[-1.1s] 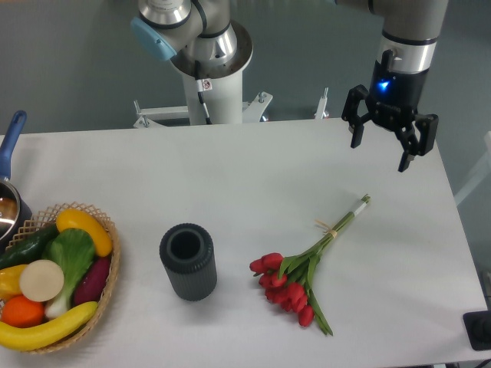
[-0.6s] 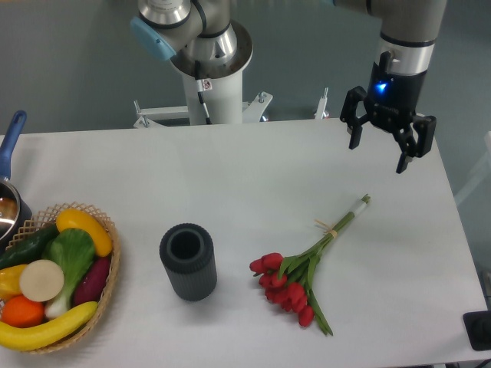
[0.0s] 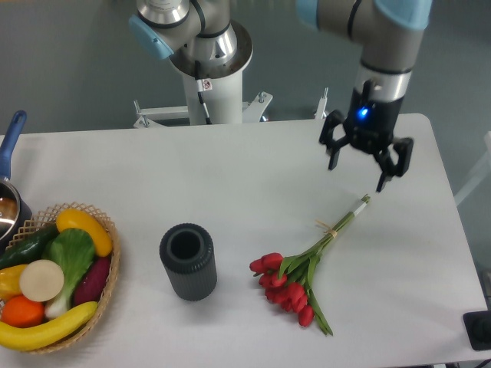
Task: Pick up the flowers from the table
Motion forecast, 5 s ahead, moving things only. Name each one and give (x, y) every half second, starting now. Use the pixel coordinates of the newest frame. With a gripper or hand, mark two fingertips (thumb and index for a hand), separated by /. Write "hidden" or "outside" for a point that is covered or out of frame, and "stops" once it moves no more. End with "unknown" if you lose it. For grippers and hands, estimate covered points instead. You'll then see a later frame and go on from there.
red tulip bouquet: (304, 270) (304, 270) (304, 270) (304, 270) (304, 270) (304, 270) (304, 270) (305, 271) (310, 274) (299, 263) (275, 236)
dark grey ribbed vase: (188, 261) (188, 261) (188, 261) (188, 261) (186, 266) (182, 274) stops
human hand: outside outside outside (176, 309)/(231, 286) (174, 314)/(225, 290) (170, 323)/(215, 297) outside outside outside outside outside
gripper: (379, 187)/(334, 168) (346, 225)/(306, 204) (349, 246)/(312, 224) (341, 254)/(308, 230) (337, 256)/(305, 232) (333, 256)/(306, 235) (327, 253)/(311, 242) (323, 251)/(318, 247) (339, 253)/(333, 248) (328, 252)/(320, 248) (286, 230)/(277, 225)

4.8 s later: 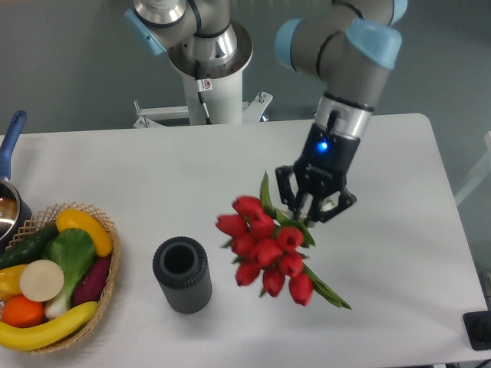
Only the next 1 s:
red tulip bouquet: (278, 243) (267, 222) (270, 208)
gripper: (299, 236)/(290, 231) (281, 226)/(272, 221) (277, 223)/(267, 218)

